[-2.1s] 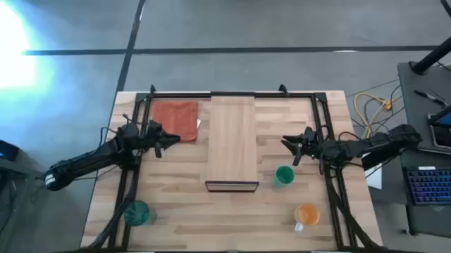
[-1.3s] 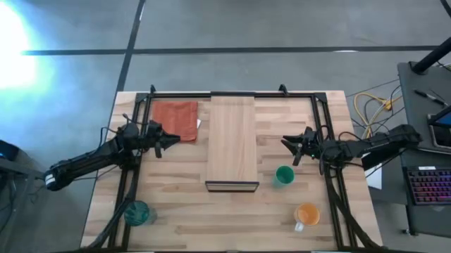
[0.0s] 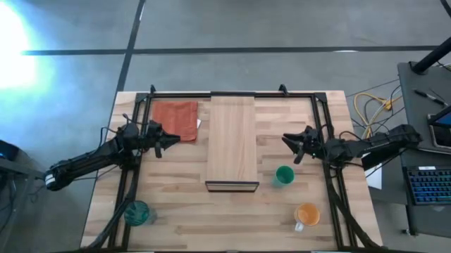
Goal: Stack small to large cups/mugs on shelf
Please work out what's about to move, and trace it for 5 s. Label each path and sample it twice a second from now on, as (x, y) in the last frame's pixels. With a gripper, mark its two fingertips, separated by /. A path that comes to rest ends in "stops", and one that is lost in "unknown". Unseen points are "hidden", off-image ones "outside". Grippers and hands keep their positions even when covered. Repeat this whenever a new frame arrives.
large translucent teal tumbler: (140, 214) (140, 214) (140, 214) (140, 214) (140, 214) (140, 214) (140, 214) (140, 214) (142, 212) (145, 208) (149, 204)
robot's left gripper: (181, 139)/(182, 141) (181, 138)/(182, 140) (179, 128)/(180, 129) (181, 127)/(180, 128) (158, 146)/(158, 148) (150, 159)/(150, 161) (149, 192)/(149, 195) (137, 195)/(137, 198) (139, 202)/(138, 208) (139, 201)/(139, 207) (142, 202)/(142, 202)
robot's right gripper: (282, 137)/(283, 134) (288, 126)/(288, 126) (290, 124)/(290, 124) (291, 123)/(291, 122) (291, 122)/(291, 122) (290, 123)/(291, 123) (290, 123)/(290, 123) stops

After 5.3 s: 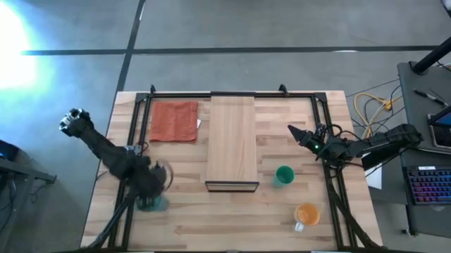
large translucent teal tumbler: (151, 201) (180, 161) (208, 121) (218, 111) (221, 106) (222, 105) (224, 106) (227, 107) stops
robot's left gripper: (152, 191)/(152, 191) (189, 142)/(189, 142) (203, 102)/(203, 102) (211, 100)/(211, 100) (214, 96)/(214, 96) (216, 95)/(216, 95) (221, 96)/(221, 96) (227, 90)/(228, 93) (228, 87)/(231, 93) (229, 83)/(233, 89) (203, 90)/(206, 97)
robot's right gripper: (288, 126)/(288, 126) (285, 130)/(285, 130) (290, 122)/(291, 122) (292, 109)/(292, 109) (257, 107)/(257, 107) (235, 108)/(235, 108) (238, 110)/(238, 110) (239, 112)/(239, 112) (240, 111)/(240, 111) (243, 110)/(243, 110) (247, 104)/(247, 104)

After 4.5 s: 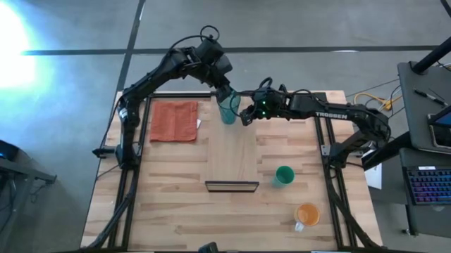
small green cup: (283, 176) (283, 176) (283, 176) (283, 176) (283, 176) (283, 176) (283, 176) (283, 175) (278, 162) (260, 139) (238, 132)
robot's left gripper: (229, 83)/(233, 89) (203, 90)/(206, 97) (210, 102)/(214, 108) (219, 105)/(223, 110) (202, 113)/(205, 118) (192, 120)/(195, 125) (190, 125)/(193, 129) (190, 126)/(193, 130) (190, 126)/(193, 130) (198, 124)/(200, 128) (206, 124)/(209, 127)
robot's right gripper: (243, 110)/(243, 110) (247, 104)/(247, 104) (258, 95)/(258, 95) (257, 98)/(257, 98) (275, 121)/(275, 121) (289, 155)/(295, 153) (288, 174)/(294, 172) (287, 173)/(289, 172) (292, 156)/(292, 156) (273, 129)/(273, 129) (243, 127)/(243, 127)

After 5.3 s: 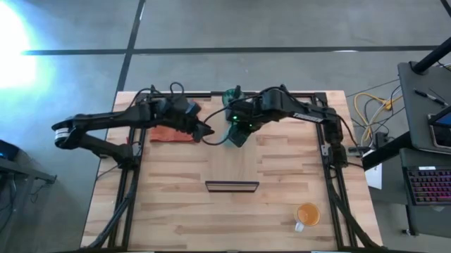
robot's left gripper: (212, 128)/(215, 131) (221, 133)/(224, 136) (223, 135)/(226, 139) (223, 136)/(226, 139) (223, 135)/(226, 139) (223, 135)/(226, 139) (218, 134)/(221, 138) stops
robot's right gripper: (241, 128)/(241, 128) (240, 126)/(241, 126) (237, 125)/(239, 122) (240, 124)/(242, 121) (240, 121)/(243, 118) (249, 115)/(252, 112) (251, 121)/(251, 121) (245, 125)/(245, 125) (254, 121)/(254, 121) (270, 150)/(274, 146) (306, 186)/(312, 184)

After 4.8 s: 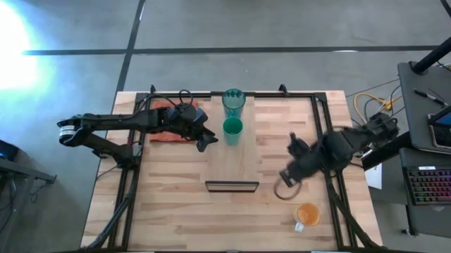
orange mug with white handle: (307, 216) (307, 216) (305, 216) (304, 216) (304, 216) (304, 216) (303, 216) (302, 216) (299, 213) (287, 193) (267, 162)
robot's right gripper: (291, 175)/(297, 172) (316, 198)/(323, 197) (313, 206)/(320, 204) (317, 210)/(323, 208) (316, 208)/(323, 206) (310, 206)/(316, 204) (310, 207)/(315, 204) (307, 214)/(311, 211) (306, 210)/(306, 210) (301, 189)/(301, 189) (277, 157)/(277, 157)

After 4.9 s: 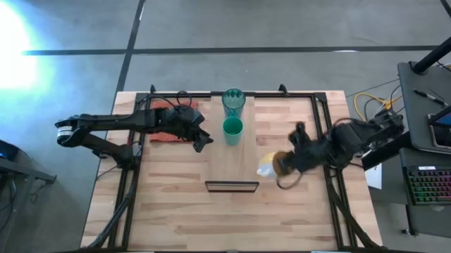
orange mug with white handle: (273, 164) (245, 155) (237, 155) (237, 160) stops
robot's left gripper: (211, 136)/(214, 141) (201, 125)/(204, 129) (200, 125)/(203, 130) (202, 126)/(204, 131) (203, 128)/(205, 133) (205, 131)/(207, 136) (205, 134)/(207, 139) (205, 135)/(207, 140) (206, 141)/(208, 146) (214, 160)/(215, 165) (221, 174)/(222, 180)
robot's right gripper: (282, 161)/(283, 161) (253, 152)/(254, 152) (243, 153)/(244, 152) (245, 158)/(245, 157) (243, 159)/(244, 158) (242, 158)/(245, 157) (241, 158)/(244, 156) (246, 152)/(249, 150) (249, 147)/(252, 145) (256, 151)/(257, 151) (263, 156)/(263, 155)

